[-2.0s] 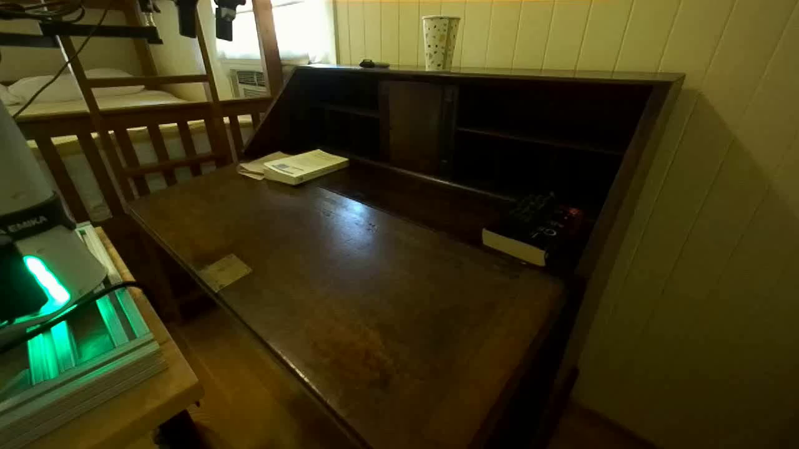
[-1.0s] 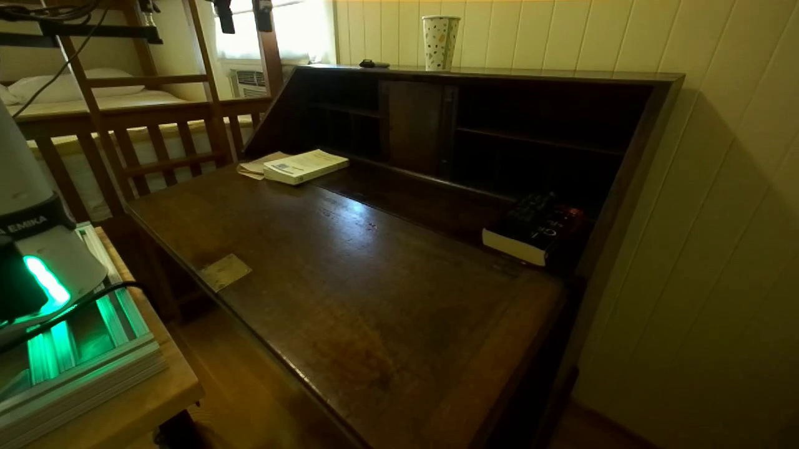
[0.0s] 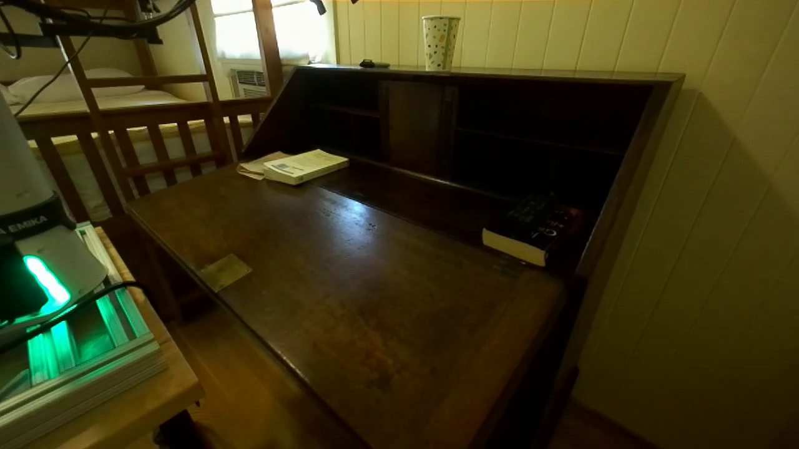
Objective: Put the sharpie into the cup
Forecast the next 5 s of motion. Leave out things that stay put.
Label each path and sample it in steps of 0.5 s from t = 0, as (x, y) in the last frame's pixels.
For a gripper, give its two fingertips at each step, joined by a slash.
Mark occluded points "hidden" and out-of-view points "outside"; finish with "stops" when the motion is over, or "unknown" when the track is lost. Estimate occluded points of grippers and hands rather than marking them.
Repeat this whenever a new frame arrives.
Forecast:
black robot gripper: (323, 14)/(355, 3) (330, 17)/(360, 8) (337, 19)/(365, 13) (345, 23)/(371, 19) (355, 27)/(379, 26) (363, 32)/(387, 34) (368, 43)/(391, 46) (370, 51)/(392, 54) (377, 58)/(392, 60) (381, 62)/(388, 64) (384, 58)/(390, 60)

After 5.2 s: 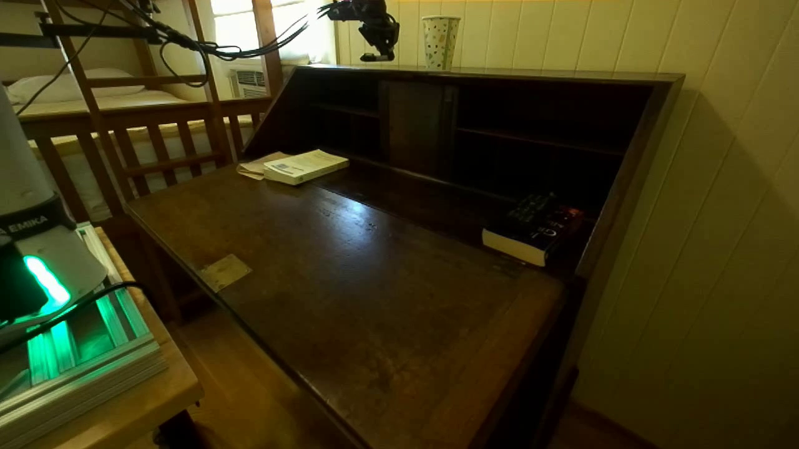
black sharpie marker: (375, 57) (378, 13) hidden hidden hidden hidden hidden (434, 0) (437, 0) (440, 2) (443, 4)
black robot gripper: (385, 56)/(391, 59) (389, 11)/(397, 13) outside outside outside outside outside outside outside outside outside

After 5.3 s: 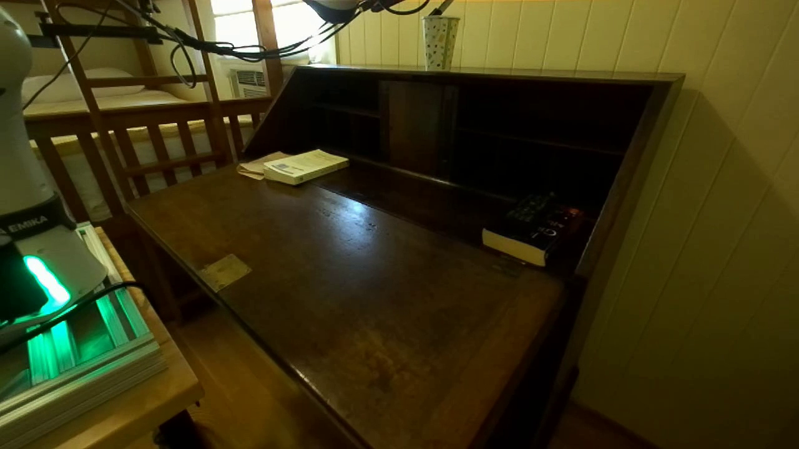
black sharpie marker: (444, 5) (443, 7) (441, 13) (439, 16) (436, 18) (434, 23) (432, 29) stops
polka-dot paper cup: (439, 42) (439, 42) (435, 42) (431, 42) (428, 42) stops

